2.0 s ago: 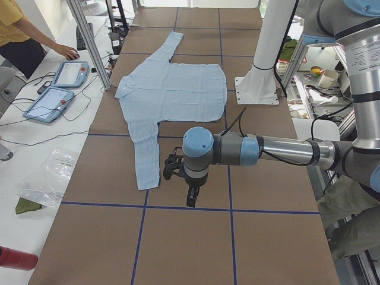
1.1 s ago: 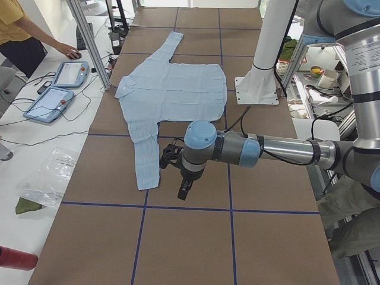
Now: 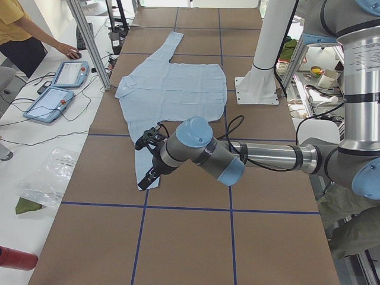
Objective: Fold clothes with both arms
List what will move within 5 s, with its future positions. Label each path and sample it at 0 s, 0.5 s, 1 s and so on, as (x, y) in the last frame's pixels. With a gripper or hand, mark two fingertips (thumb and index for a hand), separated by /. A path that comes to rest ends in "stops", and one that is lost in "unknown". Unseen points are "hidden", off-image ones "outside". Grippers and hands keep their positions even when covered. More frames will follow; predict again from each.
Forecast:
hand (person in yellow shirt) on the left: (76, 52)/(81, 56) (76, 52)/(80, 56) (75, 52)/(80, 56) (75, 52)/(80, 56) (75, 52)/(80, 56) (75, 52)/(80, 57) (75, 53)/(79, 57) (74, 53)/(79, 57) (69, 50)/(73, 55) (62, 46)/(65, 51) (54, 42)/(56, 47)
robot's right gripper: (191, 2)/outside (183, 15)/(180, 11) (176, 27)/(172, 22) (176, 32)/(172, 28) (176, 34)/(173, 30) (174, 35)/(173, 32) (173, 32)/(173, 32) (167, 28)/(167, 28) (160, 43)/(160, 43) (158, 58)/(158, 58) (156, 68)/(156, 67)

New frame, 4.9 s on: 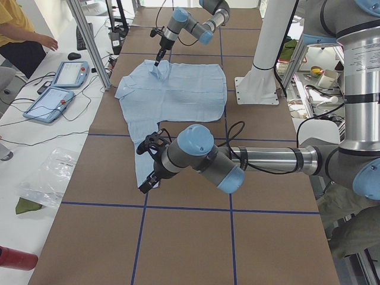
hand (person in yellow shirt) on the left: (56, 43)/(58, 49) (46, 35)/(47, 40) (36, 26)/(37, 31) (26, 18)/(26, 23) (27, 15)/(28, 21) (29, 14)/(30, 20) outside outside outside outside outside
robot's left gripper: (143, 188)/(158, 171) (143, 188)/(159, 172) (143, 190)/(159, 173) (145, 198)/(160, 181) (152, 200)/(165, 183) (149, 196)/(158, 179) (149, 194)/(155, 178) (153, 187)/(156, 174) (154, 186)/(156, 175) stops
robot's right gripper: (156, 66)/(156, 66) (153, 76)/(153, 76) (148, 82)/(151, 76) (146, 75)/(151, 69) (153, 50)/(154, 45) (167, 25)/(166, 22) (176, 13)/(174, 10) stops

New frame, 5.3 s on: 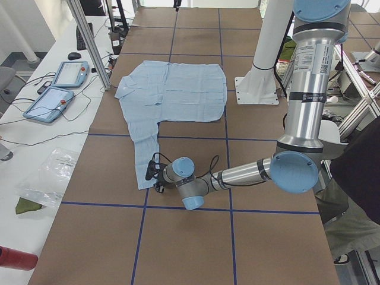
light blue long-sleeved shirt: (167, 104) (167, 103) (168, 100) (169, 97) (171, 95) (172, 93) stops
robot's left gripper: (155, 186)/(157, 177) (156, 175)/(156, 175) (152, 143)/(152, 143) (143, 106)/(143, 106) (148, 74)/(148, 74) (157, 65)/(157, 65) (166, 64)/(166, 64) (170, 67)/(171, 58) (171, 73)/(174, 62) (179, 90)/(184, 80) (191, 112)/(195, 100)
robot's right gripper: (177, 12)/(174, 9) (177, 12)/(174, 9) (176, 12)/(174, 9) (176, 12)/(174, 9) (176, 12)/(174, 9) (176, 12)/(174, 9) (176, 12)/(174, 9) (176, 13)/(174, 9) (176, 22)/(176, 19) (189, 36)/(190, 33) (204, 50)/(205, 46)

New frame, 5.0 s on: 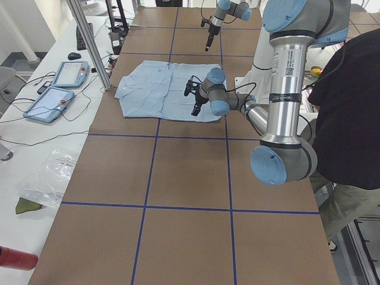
hand (person in dark shirt) on the right: outside outside (301, 122)/(303, 128) (298, 120)/(300, 126) (295, 118)/(297, 123) (293, 116)/(295, 121) outside (309, 96)/(311, 102) (308, 100)/(310, 106) (308, 104)/(309, 110) (308, 108)/(309, 114)
robot's left gripper: (192, 114)/(196, 101) (206, 122)/(207, 110) (212, 121)/(212, 114) (216, 122)/(216, 116) (218, 121)/(218, 117) (218, 119)/(218, 118) (218, 117)/(218, 117) (215, 114)/(215, 114) (213, 113)/(213, 113) stops
robot's right gripper: (205, 51)/(206, 46) (209, 54)/(210, 49) (209, 54)/(210, 49) (209, 54)/(210, 50) (210, 55)/(210, 50) (211, 56)/(211, 51) (211, 56)/(212, 51) (213, 60)/(215, 57) (216, 65)/(217, 62) (218, 67)/(218, 65) (218, 67)/(218, 66)

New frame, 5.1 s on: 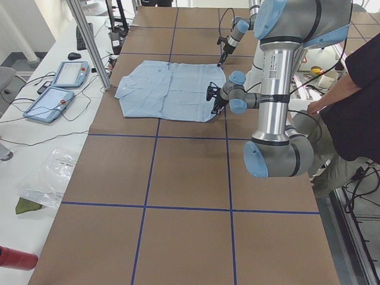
light blue long-sleeved shirt: (172, 91) (179, 90) (186, 88) (193, 87) (189, 88) (184, 89) (181, 91) stops
hand (person in dark shirt) on the right: (308, 109)/(309, 115) (309, 107)/(309, 112) (309, 104)/(310, 110) (310, 102)/(310, 108) (315, 100)/(316, 105) (321, 97)/(322, 103) (324, 95)/(326, 101) (325, 95)/(327, 101) (324, 96)/(327, 101) outside outside
robot's left gripper: (212, 113)/(212, 113) (212, 112)/(212, 112) (225, 92)/(225, 92) (240, 76)/(240, 76) (210, 83)/(210, 83) (176, 86)/(176, 86) (161, 97)/(161, 97) (154, 109)/(154, 109) (155, 110)/(155, 109) (164, 109)/(167, 99) (187, 112)/(190, 100)
robot's right gripper: (218, 67)/(218, 66) (217, 64)/(217, 64) (226, 51)/(226, 51) (237, 37)/(237, 37) (218, 38)/(218, 38) (195, 43)/(195, 43) (180, 48)/(180, 48) (175, 55)/(175, 55) (173, 56)/(174, 56) (173, 56)/(176, 51) (174, 55)/(177, 49)

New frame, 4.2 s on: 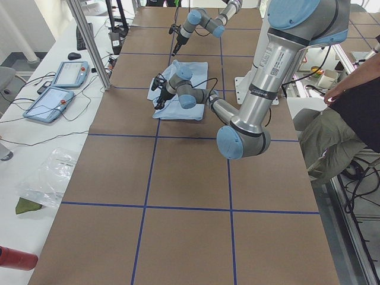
light blue long-sleeved shirt: (180, 92) (180, 92) (180, 92) (180, 92) (180, 92) (180, 92) (179, 93) (173, 99) (164, 102) (158, 105) (158, 106)
hand (person in dark shirt) on the right: (324, 96)/(327, 102) outside outside outside outside outside outside outside outside (372, 144)/(375, 150) (366, 136)/(369, 141)
robot's left gripper: (156, 109)/(157, 104) (174, 110)/(178, 98) (191, 115)/(194, 103) (194, 122)/(196, 110) (198, 121)/(200, 111) (200, 114)/(200, 113) (194, 117)/(194, 117) (158, 123)/(158, 123) (123, 119)/(124, 118) (120, 121)/(122, 118) (124, 125)/(131, 114)
robot's right gripper: (173, 56)/(174, 54) (174, 55)/(176, 49) (174, 55)/(177, 49) (174, 55)/(177, 49) (174, 55)/(177, 49) (174, 55)/(177, 49) (174, 55)/(177, 49) (175, 56)/(178, 50) (176, 57)/(178, 51) (176, 60)/(179, 55) (166, 74)/(172, 68)

